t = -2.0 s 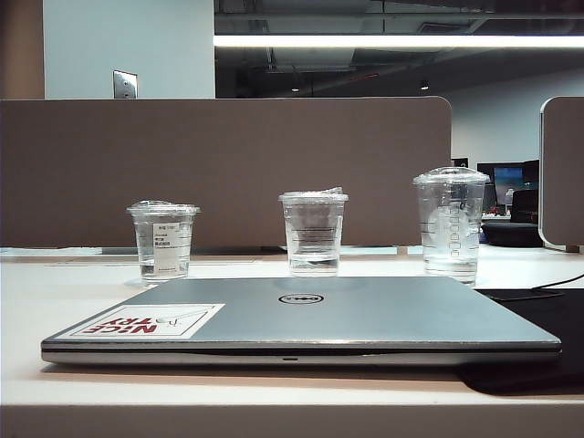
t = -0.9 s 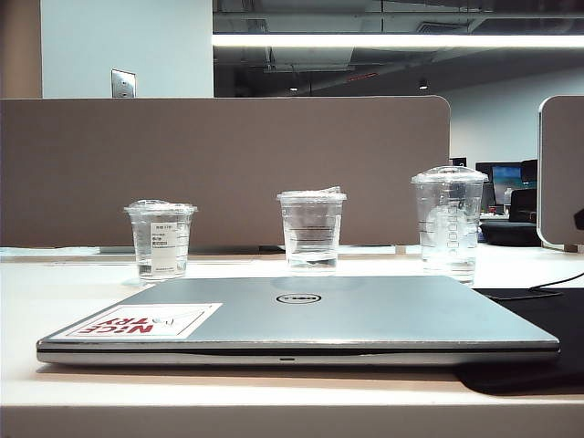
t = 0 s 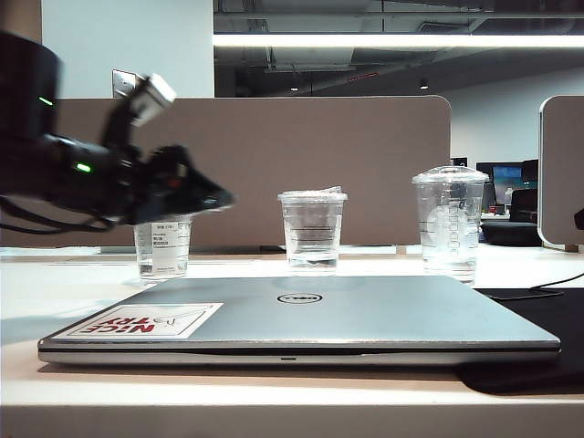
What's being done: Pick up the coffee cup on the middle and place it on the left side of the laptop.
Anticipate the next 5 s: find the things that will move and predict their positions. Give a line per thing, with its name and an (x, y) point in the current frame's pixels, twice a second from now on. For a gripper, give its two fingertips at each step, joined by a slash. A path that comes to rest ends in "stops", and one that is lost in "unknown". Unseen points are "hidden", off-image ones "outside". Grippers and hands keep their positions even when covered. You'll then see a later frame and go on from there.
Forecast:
medium clear lidded plastic cup: (313, 232) (313, 232) (313, 232) (311, 232) (312, 232) (310, 221) (274, 143) (176, 121) (86, 203) (86, 242) (83, 249)
robot's left gripper: (201, 204)/(230, 197) (268, 231)/(306, 226) (284, 251)/(326, 251) (296, 247)/(337, 246) (301, 248)/(337, 246) (307, 234)/(337, 231) (293, 156)/(321, 147) (162, 125)/(196, 119) (73, 212)/(115, 214) (80, 254)/(120, 255) (71, 256)/(114, 260)
robot's right gripper: (582, 220)/(582, 220) (582, 220)/(582, 220) (582, 221)/(582, 221) (582, 222)/(582, 222) (582, 221)/(582, 221) (582, 221)/(582, 221) (582, 221)/(582, 221) (582, 221)/(582, 221) (582, 221)/(582, 221) (582, 221)/(582, 221) (567, 223)/(567, 223)

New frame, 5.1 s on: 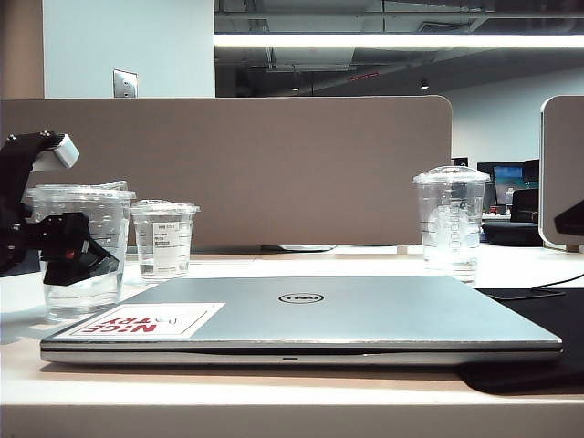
robot's left gripper: (71, 257)/(114, 260) (66, 272)/(116, 279) (43, 234)/(100, 244) (9, 156)/(18, 157) outside outside outside outside outside outside outside
robot's right gripper: (561, 223)/(561, 223) (555, 223)/(555, 223) (556, 223)/(556, 223) outside outside outside stops

